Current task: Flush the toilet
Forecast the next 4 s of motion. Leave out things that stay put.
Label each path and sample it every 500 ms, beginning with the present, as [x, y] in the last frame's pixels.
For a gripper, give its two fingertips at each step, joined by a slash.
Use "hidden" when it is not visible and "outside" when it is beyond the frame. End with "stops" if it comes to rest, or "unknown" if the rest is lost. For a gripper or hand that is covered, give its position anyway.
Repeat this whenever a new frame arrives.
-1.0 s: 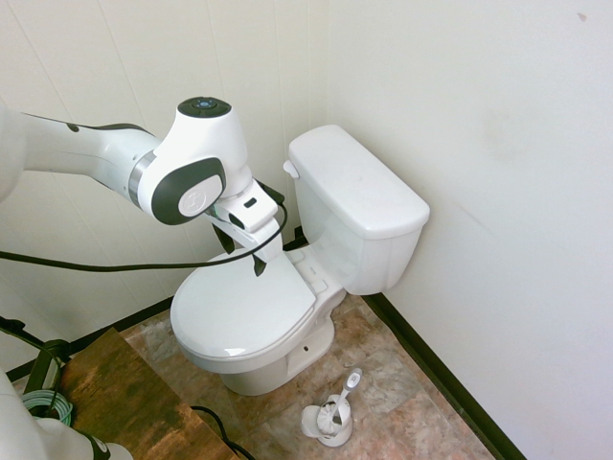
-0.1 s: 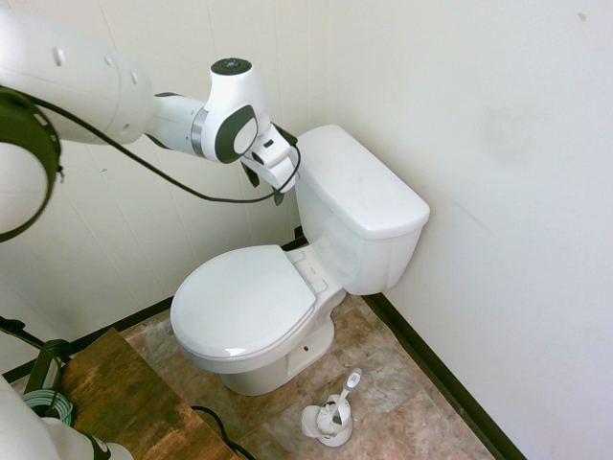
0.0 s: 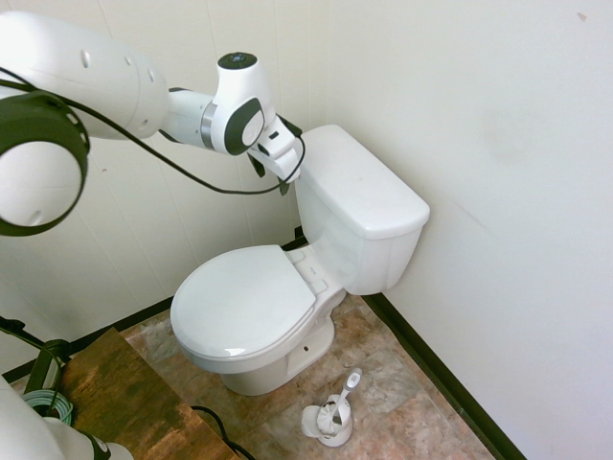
robot gripper: [262, 177]/[284, 195] [270, 151]/[290, 168] [272, 147]/[290, 162] [273, 149]/[284, 158] [277, 154]/[283, 159] [281, 161]/[284, 163] [284, 164]/[286, 166] stops

